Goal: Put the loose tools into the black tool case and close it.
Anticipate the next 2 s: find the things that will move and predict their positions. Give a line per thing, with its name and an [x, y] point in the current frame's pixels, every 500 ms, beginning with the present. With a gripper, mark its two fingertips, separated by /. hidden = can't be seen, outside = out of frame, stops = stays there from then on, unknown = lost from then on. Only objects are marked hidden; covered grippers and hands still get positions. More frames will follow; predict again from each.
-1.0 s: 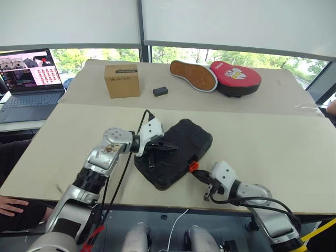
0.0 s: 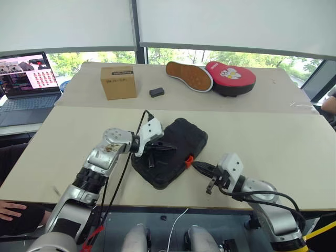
left gripper: [176, 149]/[175, 147] [177, 150]/[176, 148] [177, 151]/[176, 149] [174, 150]/[173, 148] [126, 163]/[115, 148]
right gripper: [191, 164]/[192, 162] [189, 162]/[190, 161] [190, 167]/[191, 166] [189, 167]/[190, 165] [220, 176]/[227, 157]

